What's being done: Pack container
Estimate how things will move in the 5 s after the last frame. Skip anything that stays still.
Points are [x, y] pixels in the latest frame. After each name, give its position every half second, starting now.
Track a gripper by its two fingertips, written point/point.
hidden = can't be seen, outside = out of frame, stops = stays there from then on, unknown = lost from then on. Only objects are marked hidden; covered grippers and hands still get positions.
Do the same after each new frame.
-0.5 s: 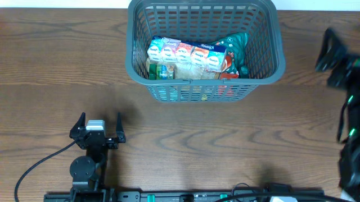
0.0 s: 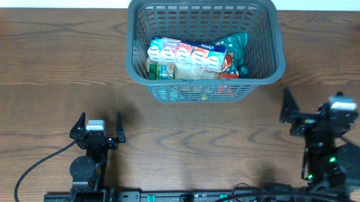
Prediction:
robot's right gripper: [291, 89]/[332, 92] [265, 104]/[300, 101] [259, 107]/[292, 104] [254, 110]/[286, 106] [249, 112]/[280, 107] [245, 114]/[275, 108] [243, 116]/[272, 109] stops

